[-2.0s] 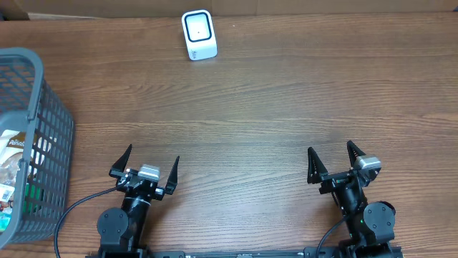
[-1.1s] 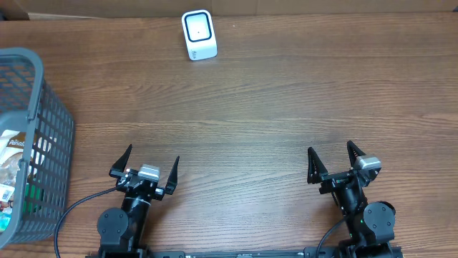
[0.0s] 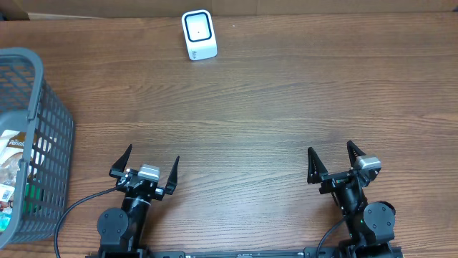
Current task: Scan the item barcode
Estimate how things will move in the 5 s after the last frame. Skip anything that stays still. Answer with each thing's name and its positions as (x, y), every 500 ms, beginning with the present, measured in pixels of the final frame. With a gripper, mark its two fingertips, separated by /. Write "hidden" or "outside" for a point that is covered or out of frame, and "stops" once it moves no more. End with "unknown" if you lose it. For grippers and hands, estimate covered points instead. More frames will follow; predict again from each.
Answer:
robot's left gripper: (133, 146)/(172, 157) (133, 146)/(172, 157) (133, 146)/(172, 157) (133, 146)/(172, 157) (133, 146)/(172, 157) (133, 146)/(172, 157) (133, 146)/(172, 157) (133, 146)/(172, 157) (133, 148)/(172, 158) (128, 125)/(169, 136) (133, 101)/(173, 107)

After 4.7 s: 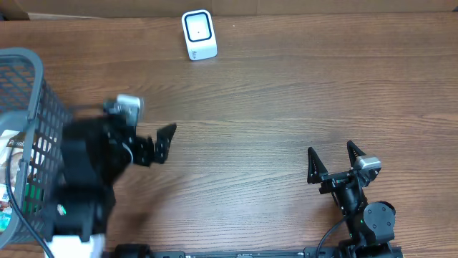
robot's left gripper: (127, 115)/(168, 124) (146, 104)/(182, 107) (73, 79)/(112, 62) outside/(28, 84) outside/(10, 107) outside outside/(3, 156) (4, 211)/(20, 175) (17, 219)/(36, 182) (22, 218)/(39, 184) (23, 218)/(40, 184)

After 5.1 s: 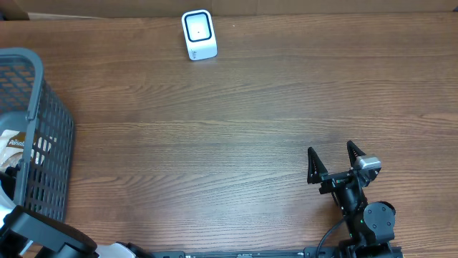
small jar with green lid: hidden hidden hidden (14, 173) (4, 110) (59, 88) (133, 85) (189, 104) (240, 121) (261, 129) (257, 131)
robot's left gripper: (23, 217)/(39, 184) (28, 218)/(43, 187) (31, 212)/(41, 192) (5, 186)/(14, 165) outside (29, 75)/(50, 58) (114, 91)/(137, 82) (176, 111)/(195, 108) (236, 115)/(253, 116) (251, 125)/(268, 126) (246, 127)/(268, 131)

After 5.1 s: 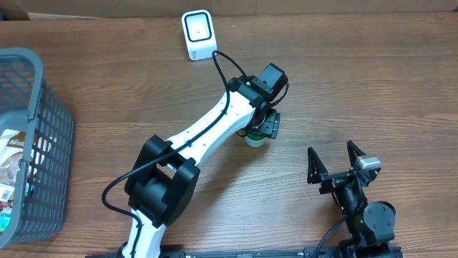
robot's left gripper: (244, 126)/(271, 131) (240, 110)/(269, 114) (208, 80)/(241, 80) (142, 53)/(179, 45) (68, 52)/(106, 33) (59, 54)/(96, 33) (11, 67)/(47, 40) outside/(9, 52) outside outside outside

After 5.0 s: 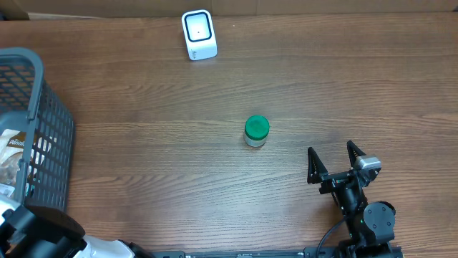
white and brown snack bag: (16, 165) (16, 165) (16, 165) (16, 165) (18, 165) (21, 165) (28, 163) (31, 161) stops
robot's left gripper: outside outside/(19, 153) outside/(21, 150) outside/(29, 147) (1, 164)/(39, 153) (18, 154)/(25, 152) (24, 149)/(30, 147) (31, 152)/(31, 151) (25, 160)/(43, 136) (3, 165)/(20, 134) outside

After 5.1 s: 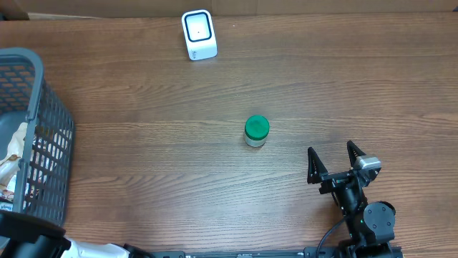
white and brown snack bag: (30, 160) (30, 160) (30, 156) (30, 150) (29, 146) (20, 144) (14, 142) (6, 127) (21, 93) (118, 84) (191, 120)
robot's left gripper: outside (10, 214)/(19, 177) (11, 201)/(15, 165) (11, 183)/(19, 149) (18, 182)/(34, 150) (16, 177)/(24, 161) (27, 167)/(27, 166) outside outside (132, 112)/(132, 111) (181, 134)/(181, 134)

